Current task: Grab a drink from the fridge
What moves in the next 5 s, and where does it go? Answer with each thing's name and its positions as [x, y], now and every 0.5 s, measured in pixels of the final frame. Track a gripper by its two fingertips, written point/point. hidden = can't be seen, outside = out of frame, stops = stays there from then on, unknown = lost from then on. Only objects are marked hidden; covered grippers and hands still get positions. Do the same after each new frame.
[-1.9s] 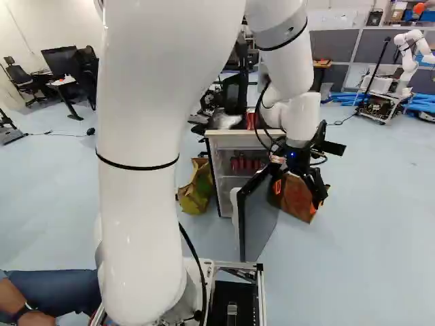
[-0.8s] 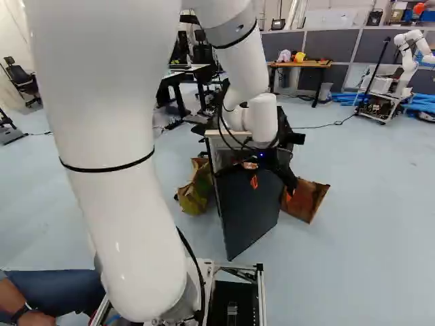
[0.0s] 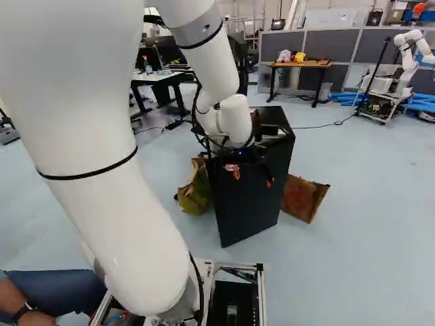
black mini fridge door: [248, 187] [247, 184] [247, 181] [247, 179] [247, 179] stops
black gripper with orange fingertips: [238, 178]/[268, 186] [228, 171]/[258, 177] [220, 162]/[250, 168] [215, 155]/[246, 160] [215, 153]/[245, 160] [214, 152]/[244, 158] [214, 151]/[243, 157] [212, 150]/[242, 155] [211, 148]/[241, 153] stops

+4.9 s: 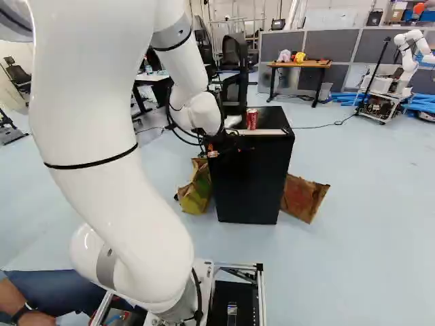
black gripper with orange fingertips: [210, 146]/[240, 151] [209, 147]/[239, 151] [208, 147]/[238, 151] [209, 144]/[240, 148] [210, 141]/[242, 144] [217, 132]/[249, 134] [223, 126]/[255, 128] [226, 122]/[258, 124] [227, 121]/[258, 123] [230, 120]/[260, 122] [233, 119]/[262, 121]

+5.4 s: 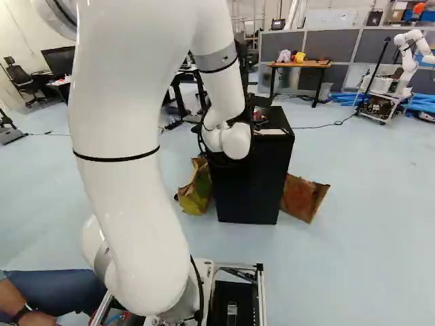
red soda can: [252, 120] hidden hidden hidden hidden hidden hidden hidden [243, 113] [229, 117] [214, 126]
black gripper with orange fingertips: [235, 118]/[264, 120] [238, 118]/[266, 120] [241, 118]/[268, 120] [244, 118]/[263, 120] [246, 118]/[260, 119] [246, 115]/[259, 116] [244, 111]/[257, 112] [242, 111]/[255, 112] [236, 112]/[250, 113] [222, 115]/[236, 117] [206, 125]/[221, 127]

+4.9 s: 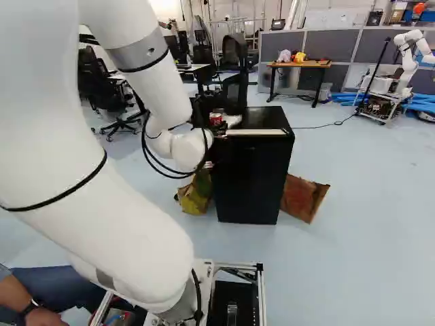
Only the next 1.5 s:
red soda can: [216, 124] [205, 135] [200, 142] [198, 145]
black gripper with orange fingertips: [209, 123]/[224, 124] [198, 134]/[213, 136] [193, 142]/[208, 143] [191, 144]/[206, 145]

